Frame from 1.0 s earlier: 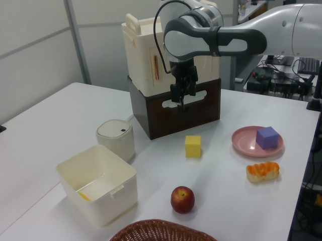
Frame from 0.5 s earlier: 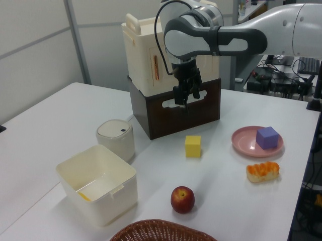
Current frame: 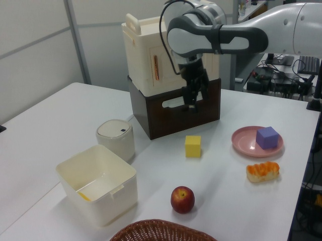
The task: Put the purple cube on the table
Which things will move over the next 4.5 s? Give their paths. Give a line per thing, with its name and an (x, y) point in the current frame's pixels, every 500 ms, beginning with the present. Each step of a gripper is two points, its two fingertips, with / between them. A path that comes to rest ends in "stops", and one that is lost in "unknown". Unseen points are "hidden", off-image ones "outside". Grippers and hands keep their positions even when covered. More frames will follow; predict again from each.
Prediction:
purple cube: (267, 138) (267, 138) (267, 138) (267, 138) (267, 138) (267, 138) (248, 135) (211, 138) (175, 158) (165, 162)
gripper: (205, 99)/(195, 112) (236, 96)/(229, 107) (260, 108)/(256, 117) (266, 117)/(265, 127) (267, 128)/(267, 138) (267, 132)/(268, 138) (252, 123)/(253, 129) (210, 130)/(210, 138) (194, 122)/(193, 137) (191, 100)/(185, 114)

